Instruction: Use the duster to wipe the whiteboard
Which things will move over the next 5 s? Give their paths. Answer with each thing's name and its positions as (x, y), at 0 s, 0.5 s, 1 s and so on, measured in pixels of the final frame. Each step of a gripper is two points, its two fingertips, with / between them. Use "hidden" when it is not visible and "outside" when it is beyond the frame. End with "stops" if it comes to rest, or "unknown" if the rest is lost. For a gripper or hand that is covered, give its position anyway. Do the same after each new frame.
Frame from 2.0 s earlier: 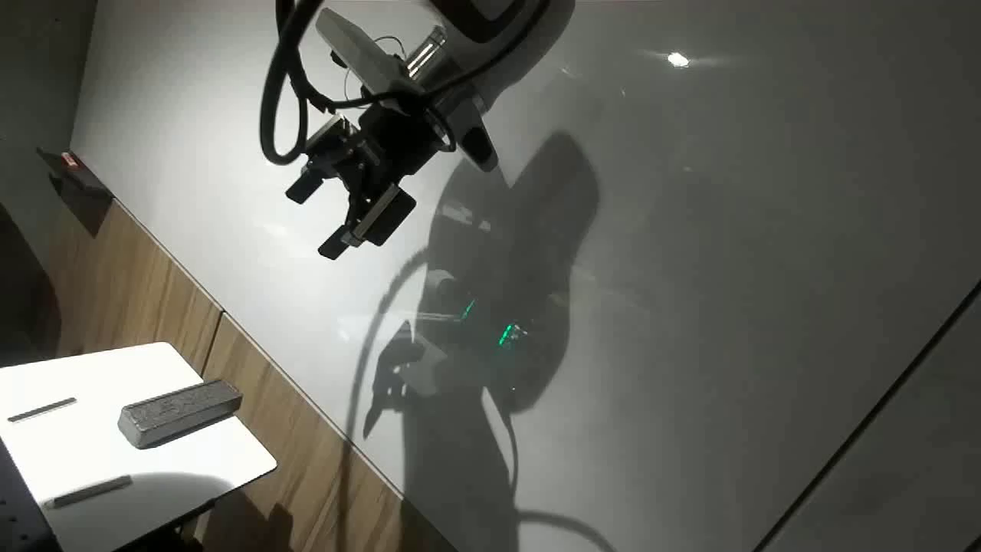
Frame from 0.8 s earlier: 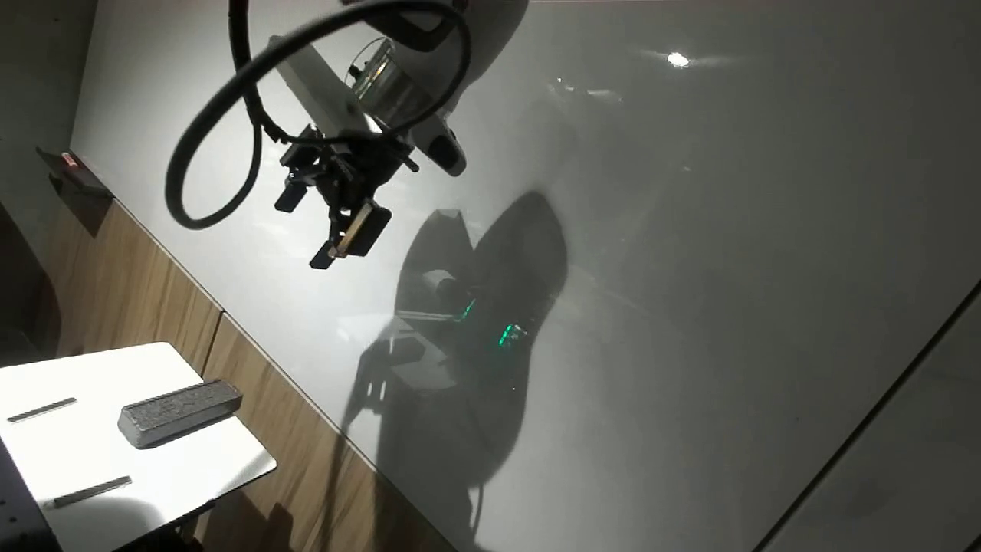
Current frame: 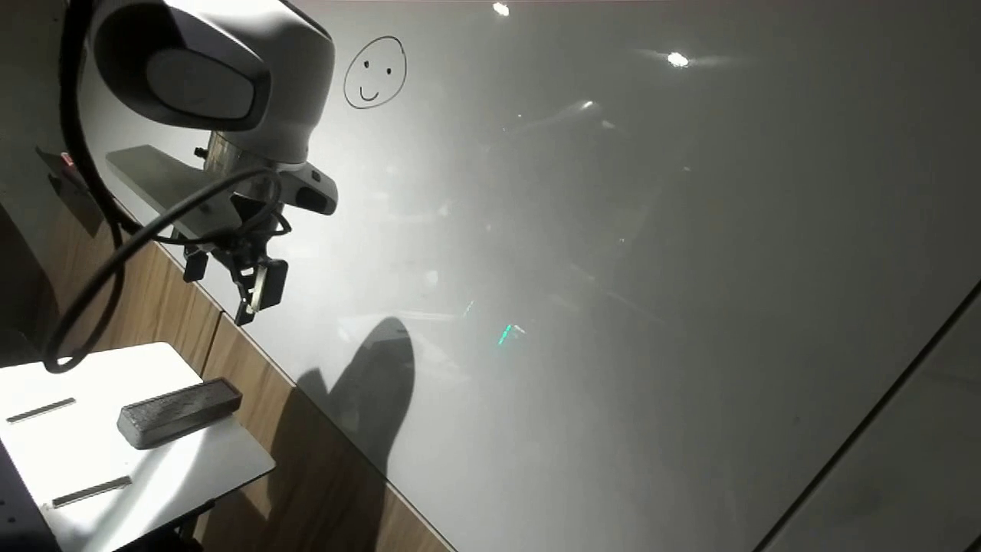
dark grey whiteboard duster: (179, 412) (179, 412) (179, 412) (179, 412) (180, 414) (197, 400) (250, 341) (300, 255) (295, 173) (276, 114) (283, 106)
gripper: (240, 323)/(193, 284) (234, 363)/(189, 327) (214, 401)/(172, 363) (207, 421)/(165, 384) (201, 424)/(170, 398) (206, 416)/(181, 397) (267, 348)/(242, 332) (321, 260)/(296, 246) (316, 180)/(289, 165) (292, 112)/(264, 96) (297, 109)/(271, 94)

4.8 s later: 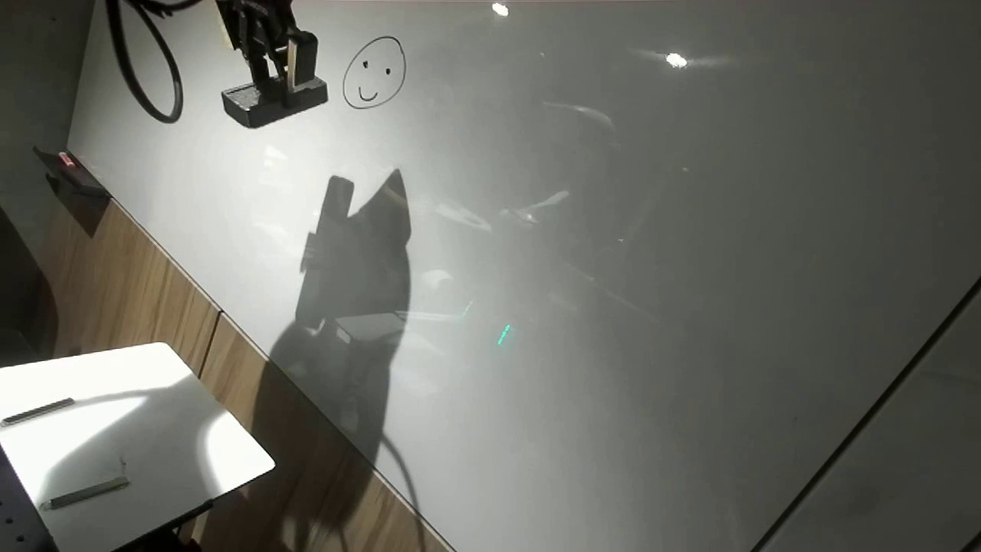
dark grey whiteboard duster: (274, 101) (296, 114) (318, 138) (340, 140) (360, 124) (372, 99) (385, 81) (395, 83) (398, 102) (385, 107) (371, 112)
gripper: (293, 107)/(266, 91) (310, 118)/(286, 104) (333, 149)/(310, 138) (354, 149)/(331, 141) (370, 131)/(348, 123) (381, 103)/(359, 98) (402, 75)/(379, 71) (406, 77)/(383, 74) (413, 114)/(389, 111) (412, 138)/(389, 133) (381, 116)/(359, 111)

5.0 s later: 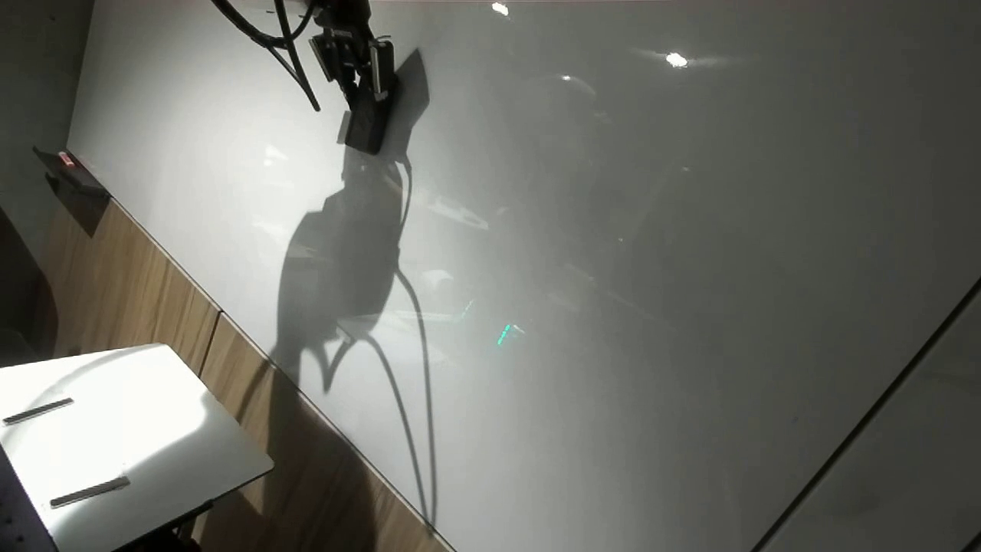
dark grey whiteboard duster: (371, 112) (317, 74) (318, 79) (331, 86) (347, 105) (362, 122) (371, 115) (382, 87) (382, 44) (360, 39) (357, 44)
gripper: (381, 116)/(359, 111) (324, 77)/(301, 71) (330, 85)/(307, 78) (341, 89)/(319, 82) (355, 105)/(332, 101) (374, 127)/(351, 124) (384, 117)/(361, 115) (395, 95)/(372, 94) (393, 35)/(370, 35) (363, 29)/(340, 27) (367, 46)/(345, 44)

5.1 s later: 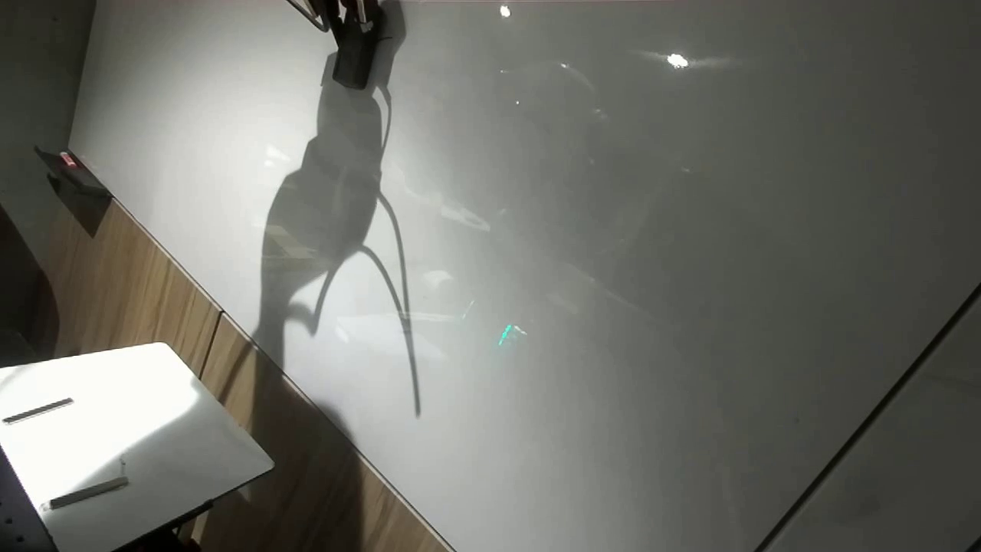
dark grey whiteboard duster: (359, 48) (374, 72) (394, 117) (354, 203) (290, 317) (182, 371) (157, 373) (126, 383) (139, 380) (156, 378) (172, 397)
gripper: (370, 49)/(347, 47) (387, 74)/(364, 72) (404, 120)/(382, 118) (367, 207)/(343, 202) (305, 320)/(282, 310) (195, 380)/(172, 363) (175, 378)/(151, 360) (141, 389)/(119, 369) (139, 395)/(117, 375) (170, 384)/(148, 366) (184, 410)/(162, 391)

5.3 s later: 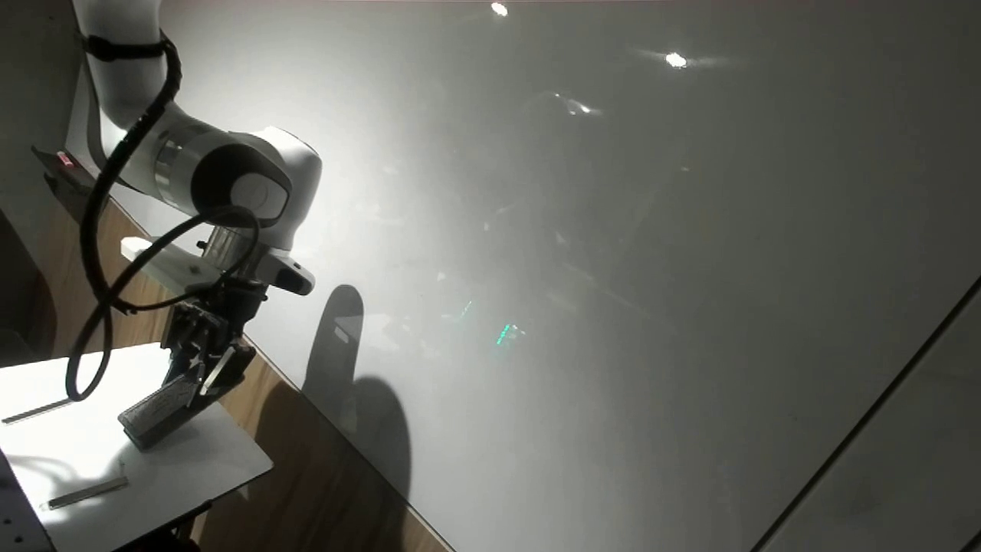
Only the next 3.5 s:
gripper: (196, 410)/(174, 390) (191, 423)/(153, 391) (199, 408)/(162, 374) (237, 312)/(196, 280) (240, 242)/(188, 205) (243, 202)/(182, 164) stops

